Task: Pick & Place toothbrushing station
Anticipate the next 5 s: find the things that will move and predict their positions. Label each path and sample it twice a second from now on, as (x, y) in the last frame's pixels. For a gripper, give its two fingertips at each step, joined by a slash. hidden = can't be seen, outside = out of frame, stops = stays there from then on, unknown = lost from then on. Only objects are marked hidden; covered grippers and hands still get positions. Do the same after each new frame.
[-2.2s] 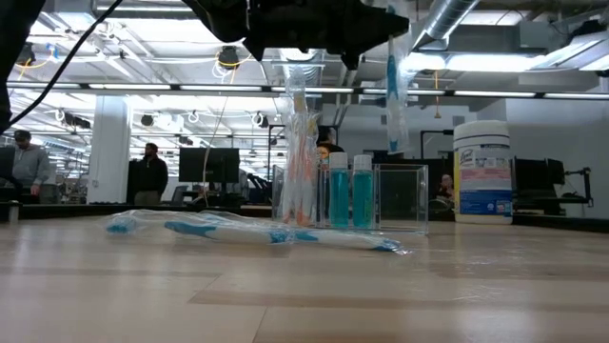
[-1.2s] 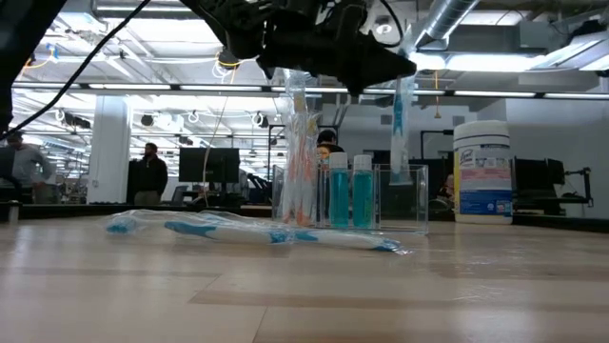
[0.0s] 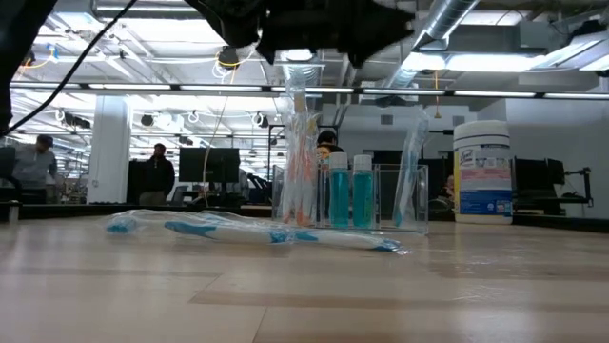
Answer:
wrapped blue toothbrush: (200, 228) (200, 228) (200, 228) (200, 228) (200, 228) (200, 228) (200, 216) (203, 154) (206, 93) (217, 8) hidden
robot's left gripper: (415, 31)/(415, 17) outside outside (174, 66)/(167, 54) (134, 147)/(119, 135) (146, 194)/(123, 181) (144, 236)/(123, 230) (127, 233)/(126, 232) (131, 122)/(129, 119) outside outside

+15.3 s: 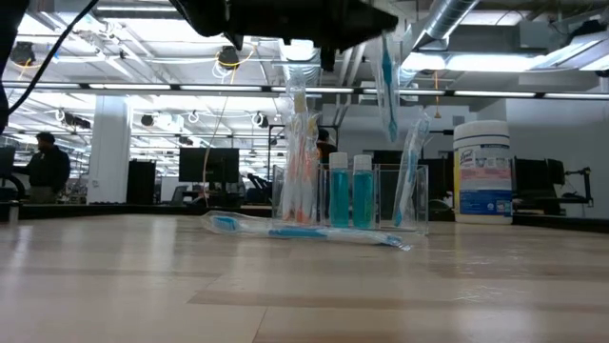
wrapped blue toothbrush: (387, 70) (383, 98) (380, 125) (384, 142) (387, 147) (394, 145) (422, 150) (428, 152) stops
robot's left gripper: (396, 22)/(396, 21) (402, 46)/(402, 45) (393, 76)/(394, 75) (399, 92)/(400, 91) (402, 85)/(405, 76) (401, 83)/(407, 62) outside outside (204, 59)/(199, 37) (206, 142)/(192, 127) (220, 202)/(206, 196)

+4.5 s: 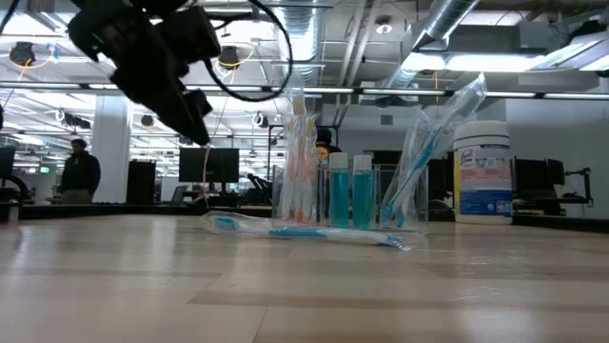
wrapped blue toothbrush: (306, 232) (306, 232) (306, 232) (306, 232) (307, 232) (308, 231) (308, 230) (322, 136) (335, 43) hidden hidden
robot's left gripper: (206, 142)/(192, 127) (220, 202)/(206, 196) (221, 216)/(206, 214) (226, 218)/(215, 217) (218, 219)/(205, 216) (211, 218)/(209, 218) (205, 206)/(205, 206) (242, 77)/(242, 77) (274, 13)/(274, 13) outside outside

